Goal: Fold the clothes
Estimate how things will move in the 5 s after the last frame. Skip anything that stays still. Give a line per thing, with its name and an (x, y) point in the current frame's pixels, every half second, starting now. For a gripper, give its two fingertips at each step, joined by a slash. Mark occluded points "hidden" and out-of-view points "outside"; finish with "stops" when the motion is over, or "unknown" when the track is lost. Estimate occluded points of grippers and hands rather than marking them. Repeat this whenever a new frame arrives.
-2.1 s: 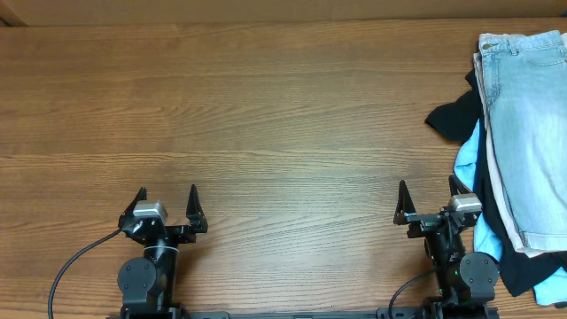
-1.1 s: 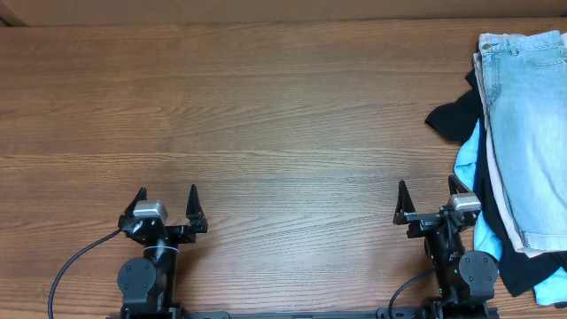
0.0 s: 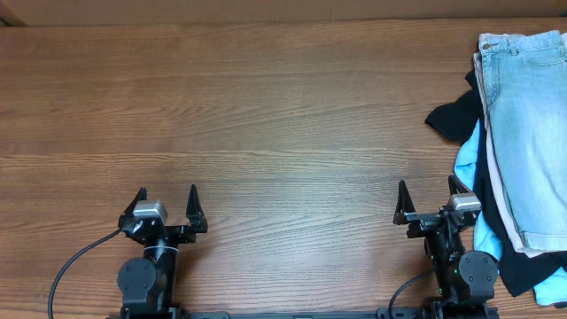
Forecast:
robot's left gripper: (146, 189)/(193, 186) (146, 189)/(193, 186) (147, 189)/(193, 186) (167, 187)/(212, 194) (149, 156)/(200, 160) (148, 125)/(196, 119) (160, 129)/(204, 121) (157, 109)/(202, 102) (160, 112)/(203, 105) stops
robot's right gripper: (401, 183)/(449, 178) (401, 183)/(449, 178) (400, 183)/(447, 177) (412, 174)/(462, 169) (436, 124)/(494, 126) (425, 75)/(479, 82) (476, 90)/(522, 107) (490, 114)/(529, 134) (488, 113)/(521, 130) (493, 121)/(511, 130) (489, 119)/(512, 130)

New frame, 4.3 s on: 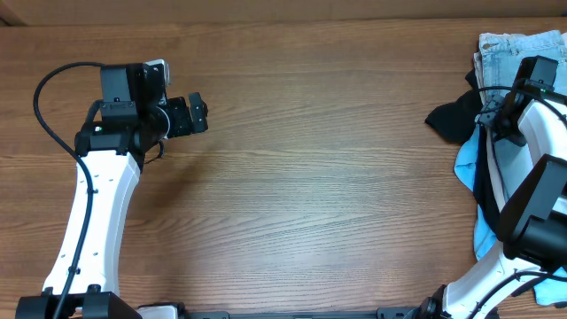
light blue denim shorts: (530, 139) (530, 139) (530, 139) (530, 139) (530, 139) (530, 139) (530, 139) (526, 139) (508, 138) (463, 143) (388, 155)
robot's left gripper: (163, 115)/(205, 108) (163, 113)/(206, 106) (163, 110)/(205, 103) (163, 107)/(205, 100) (161, 96)/(203, 90) (159, 91)/(202, 85) (160, 95)/(203, 89) (160, 95)/(203, 89) (160, 94)/(203, 88) (152, 92)/(195, 85) (142, 96)/(186, 90)
robot's right gripper: (489, 119)/(514, 131) (493, 122)/(511, 130) (486, 119)/(509, 130) (493, 126)/(502, 130) (507, 108)/(517, 113) (506, 95)/(529, 106) (483, 114)/(506, 125) (496, 126)/(497, 126) (489, 127)/(489, 127) (357, 123)/(361, 122) (334, 137)/(364, 135)

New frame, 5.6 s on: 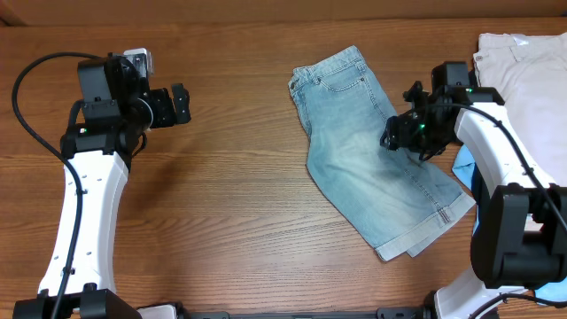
light blue denim shorts: (373, 157) (373, 157) (361, 163) (334, 168) (319, 168) (315, 167) (307, 163) (221, 162) stops
robot's left gripper: (143, 99)/(187, 94) (142, 99)/(187, 94) (135, 88)/(181, 83) (119, 91)/(165, 84) (171, 85)/(213, 94) (249, 114)/(279, 137) (224, 128)/(260, 137) (141, 168)/(177, 151) (137, 149)/(173, 132) (140, 147)/(176, 131) (140, 146)/(176, 129)
robot's right gripper: (382, 143)/(408, 146) (388, 147)/(389, 147) (300, 152)/(302, 151) (234, 211)/(255, 196) (325, 135)/(358, 137) (335, 140)/(368, 143) (335, 137)/(370, 141) (313, 161)/(345, 162) (279, 212)/(306, 209) (277, 219)/(305, 223) (294, 222)/(295, 222)

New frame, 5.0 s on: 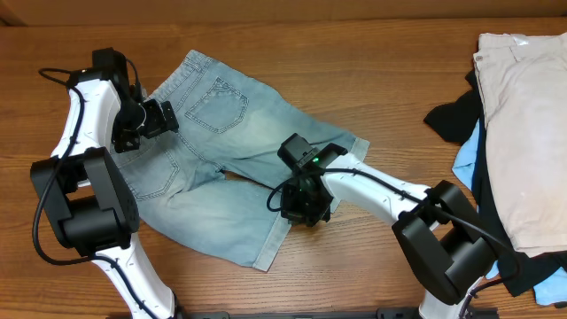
light blue denim shorts: (223, 161) (253, 171) (265, 171) (276, 172) (278, 172) (278, 172) (277, 171) (275, 170) stops
robot's left gripper: (140, 146)/(176, 129) (140, 145)/(177, 130) (140, 146)/(177, 132) (143, 144)/(180, 131) (204, 101)/(240, 108) (214, 94)/(252, 102) (211, 108)/(247, 113) (167, 92)/(207, 93) (118, 80)/(175, 76) (104, 221)/(146, 180) (136, 230)/(147, 198)
robot's right gripper: (294, 222)/(295, 222) (347, 245)/(347, 246) (381, 221)/(381, 221) (386, 167)/(417, 183) (370, 116)/(404, 125) (353, 134)/(383, 140) (360, 139)/(393, 146) (372, 108)/(410, 119) (406, 125)/(457, 141) (375, 183)/(424, 203) (372, 194)/(419, 214)

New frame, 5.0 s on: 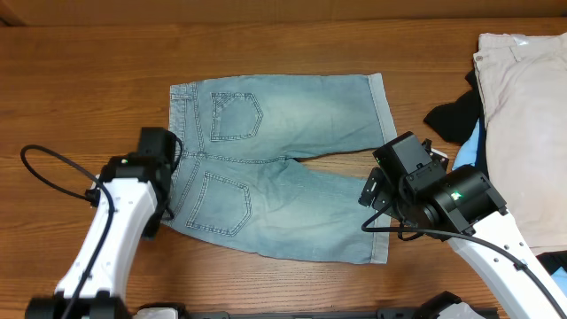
light blue denim shorts: (272, 168) (272, 168) (272, 168) (272, 168) (272, 168) (273, 152) (271, 146) (268, 140) (268, 133) (271, 122) (271, 122)
robot's left gripper: (136, 230)/(147, 198) (151, 225)/(163, 203) (162, 220)/(163, 218) (162, 219)/(162, 219) (162, 219)/(162, 219) (155, 194)/(156, 194) (138, 141)/(138, 141) (143, 146)/(143, 146) (148, 125)/(151, 122) (145, 94)/(154, 87) (143, 129)/(176, 110)
robot's right gripper: (372, 194)/(419, 214) (368, 195)/(415, 215) (361, 201)/(404, 219) (365, 236)/(395, 255) (368, 260)/(379, 269) (377, 229)/(377, 229) (413, 168)/(413, 169) (405, 138)/(405, 138) (380, 105)/(380, 105) (380, 82)/(382, 83) (361, 98)/(398, 112)

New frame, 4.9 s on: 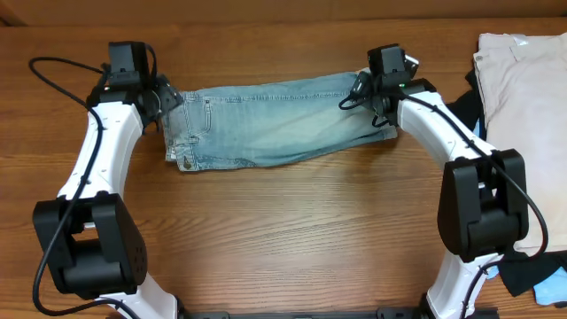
light blue denim shorts: (271, 122) (271, 122) (273, 122) (273, 122) (243, 124) (215, 115) (215, 106) (273, 120) (276, 126) (254, 115) (141, 103)
robot's left gripper: (143, 118)/(171, 99) (152, 139)/(188, 125) (166, 142)/(195, 137) (185, 140)/(187, 139) (154, 102)/(157, 102) (138, 83)/(142, 83) (164, 66)/(167, 67) (264, 100)/(270, 102) (260, 86)/(297, 106) (276, 122)/(301, 147) (95, 84)/(122, 61)
robot's right gripper: (363, 93)/(399, 109) (349, 120)/(388, 127) (350, 126)/(387, 133) (355, 118)/(376, 122) (354, 96)/(354, 96) (302, 135)/(302, 135) (303, 135)/(303, 135) (364, 70)/(365, 71) (374, 72)/(390, 82) (376, 80)/(393, 90) (381, 84)/(401, 94)

